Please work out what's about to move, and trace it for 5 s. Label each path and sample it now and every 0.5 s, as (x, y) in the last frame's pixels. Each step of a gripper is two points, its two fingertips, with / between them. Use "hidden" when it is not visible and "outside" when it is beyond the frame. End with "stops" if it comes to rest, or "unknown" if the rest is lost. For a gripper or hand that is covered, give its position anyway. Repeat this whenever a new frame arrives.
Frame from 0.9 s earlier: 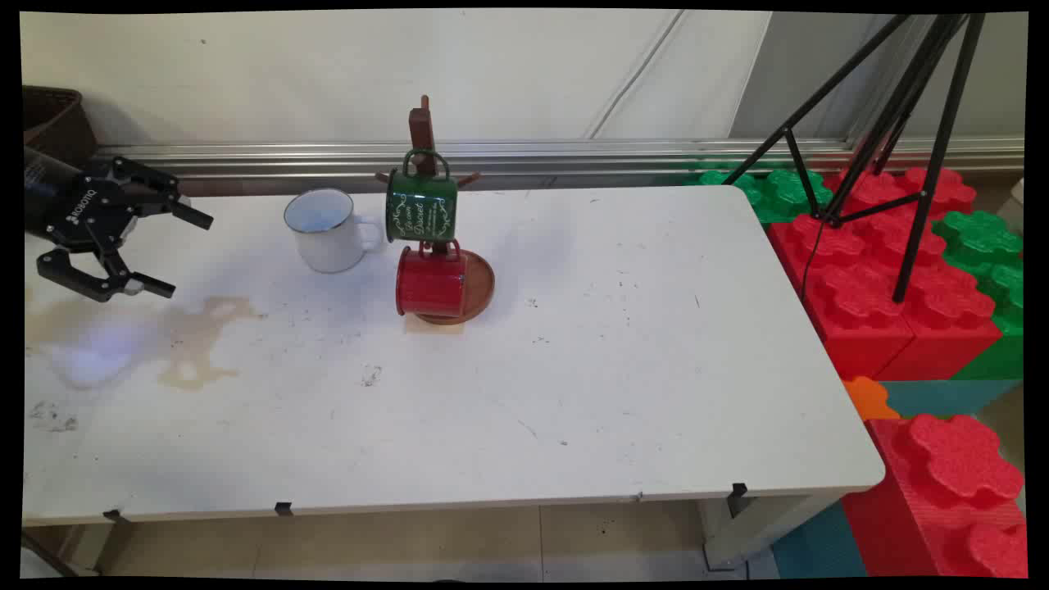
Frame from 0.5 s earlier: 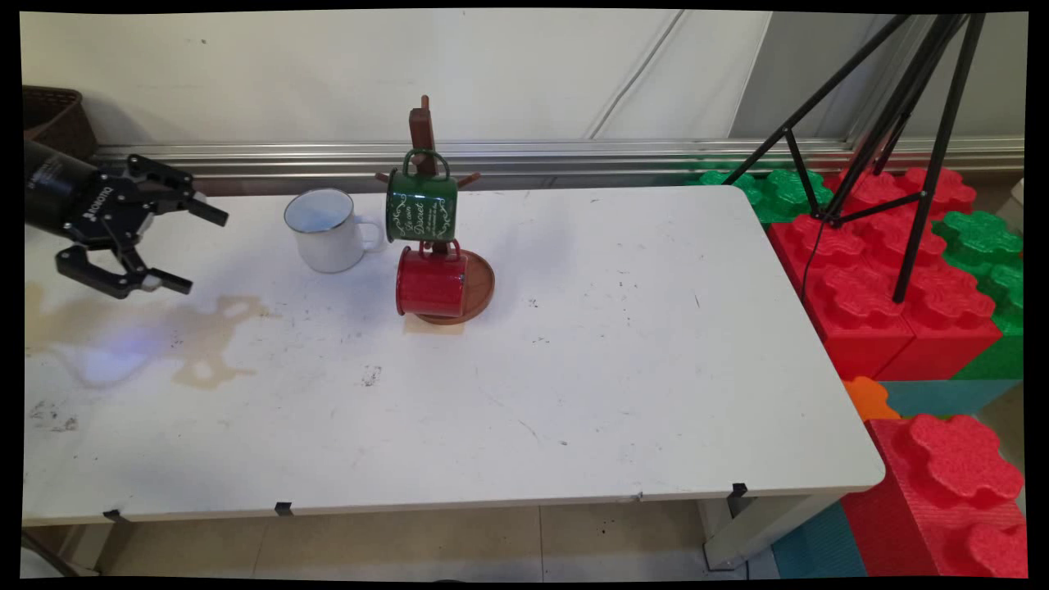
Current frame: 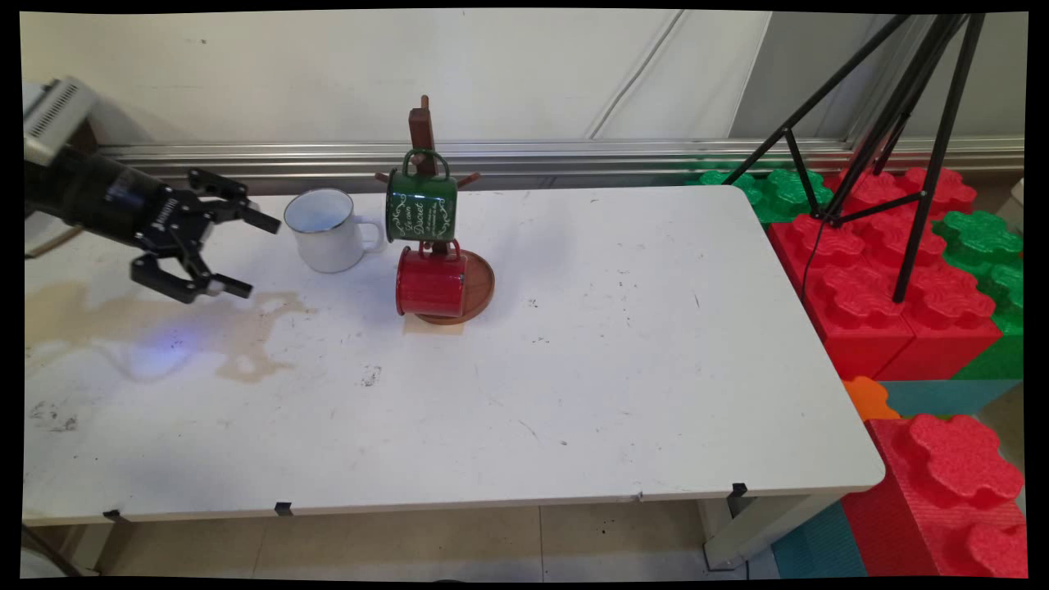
black two-finger gripper: (277, 228)/(251, 292) (314, 244)/(291, 305) (345, 262)/(327, 319) (374, 273)/(360, 326) (397, 271)/(388, 322) (415, 272)/(409, 320) (426, 284)/(422, 318) (435, 301)/(434, 311) (438, 300)/(436, 310) (440, 299)/(439, 308) (434, 310)/(432, 319)

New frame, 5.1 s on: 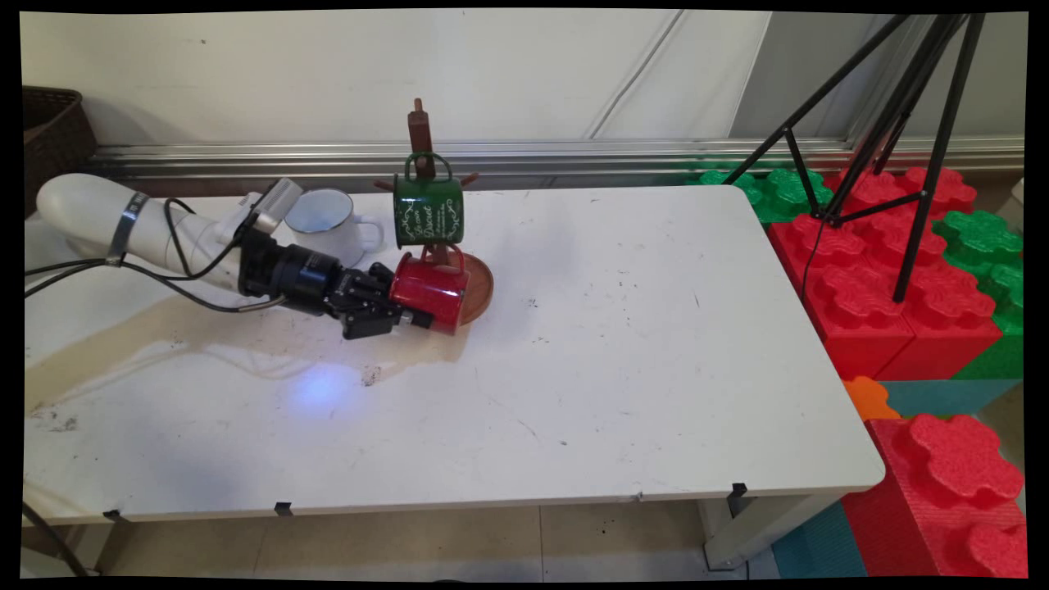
red mug: (429, 290) (413, 302) (364, 302) (313, 302) (266, 302) (239, 295) (236, 302) (233, 310) (238, 315) (245, 320) (251, 325)
black two-finger gripper: (433, 311)/(431, 321) (413, 327)/(410, 338) (362, 329)/(359, 340) (310, 329)/(307, 341) (262, 329)/(257, 341) (233, 323)/(228, 335) (229, 329)/(223, 340) (227, 335)/(220, 346) (233, 330)/(219, 353) (241, 322)/(219, 361) (250, 314)/(218, 368)

